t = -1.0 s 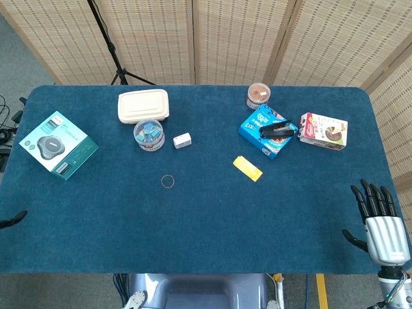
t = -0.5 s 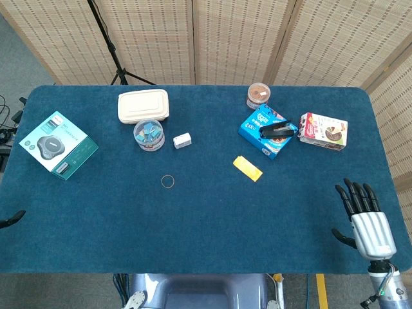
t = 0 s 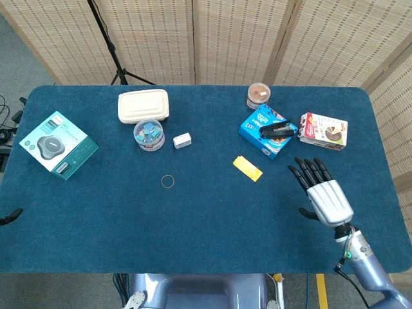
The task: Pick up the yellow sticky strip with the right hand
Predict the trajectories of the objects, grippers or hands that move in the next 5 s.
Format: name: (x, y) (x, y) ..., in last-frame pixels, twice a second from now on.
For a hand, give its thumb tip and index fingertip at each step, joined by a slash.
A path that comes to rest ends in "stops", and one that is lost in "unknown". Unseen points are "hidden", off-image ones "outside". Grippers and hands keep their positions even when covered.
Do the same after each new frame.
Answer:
right robot hand: (299, 209)/(289, 166) (282, 193)/(265, 155) (266, 182)/(249, 155) (256, 176)/(240, 157) (252, 174)/(238, 156) (249, 172)/(235, 155) (243, 168)/(229, 152) (238, 164)/(222, 143) (248, 168)/(233, 152) (246, 167)/(235, 155) (239, 160)/(235, 145)

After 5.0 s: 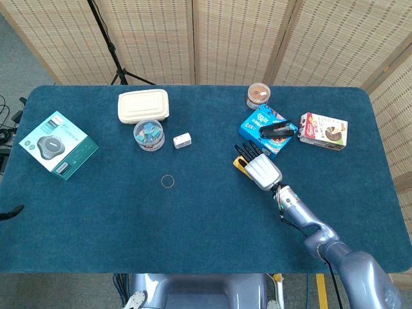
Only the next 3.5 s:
yellow sticky strip: (248, 169) (248, 169) (248, 168) (245, 164) (240, 152) (256, 165) (287, 188) (306, 206)
left robot hand: (24, 205)/(0, 163) (24, 206)/(0, 164) (25, 206)/(0, 164) (25, 207)/(0, 164) (24, 208)/(0, 165) (27, 214)/(2, 167) (23, 226)/(4, 177) (19, 231)/(0, 185)
right robot hand: (239, 160)/(235, 145) (239, 164)/(233, 147) (239, 162)/(232, 145) (237, 154)/(229, 134) (233, 141)/(224, 116) (251, 161)/(238, 122) (283, 183)/(281, 140) (303, 201)/(306, 154)

